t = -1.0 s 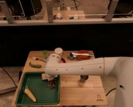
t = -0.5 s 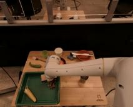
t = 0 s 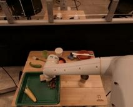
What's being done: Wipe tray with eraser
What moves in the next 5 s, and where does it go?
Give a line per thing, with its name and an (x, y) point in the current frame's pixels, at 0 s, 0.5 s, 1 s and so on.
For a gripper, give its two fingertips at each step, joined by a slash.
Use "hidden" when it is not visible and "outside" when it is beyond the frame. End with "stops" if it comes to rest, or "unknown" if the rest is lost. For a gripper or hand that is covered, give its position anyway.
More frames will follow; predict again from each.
wooden block eraser: (45, 78) (44, 79) (39, 82) (36, 86) (36, 86) (37, 87) (36, 83) (32, 87) (32, 94) (33, 93) (32, 91)
robot's right gripper: (46, 78)/(45, 77) (45, 78)/(45, 77) (40, 82)/(40, 81) (36, 87)/(36, 86) (36, 88)/(36, 87) (37, 88)/(37, 87) (36, 84)/(36, 83) (32, 87)/(32, 86) (33, 95)/(32, 94) (39, 93)/(39, 92) (37, 86)/(37, 85)

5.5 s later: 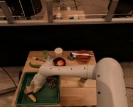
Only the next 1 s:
wooden block eraser: (31, 89) (36, 91) (39, 92)
robot's right gripper: (31, 90)/(31, 89) (35, 95)/(35, 94) (41, 91)/(41, 90)

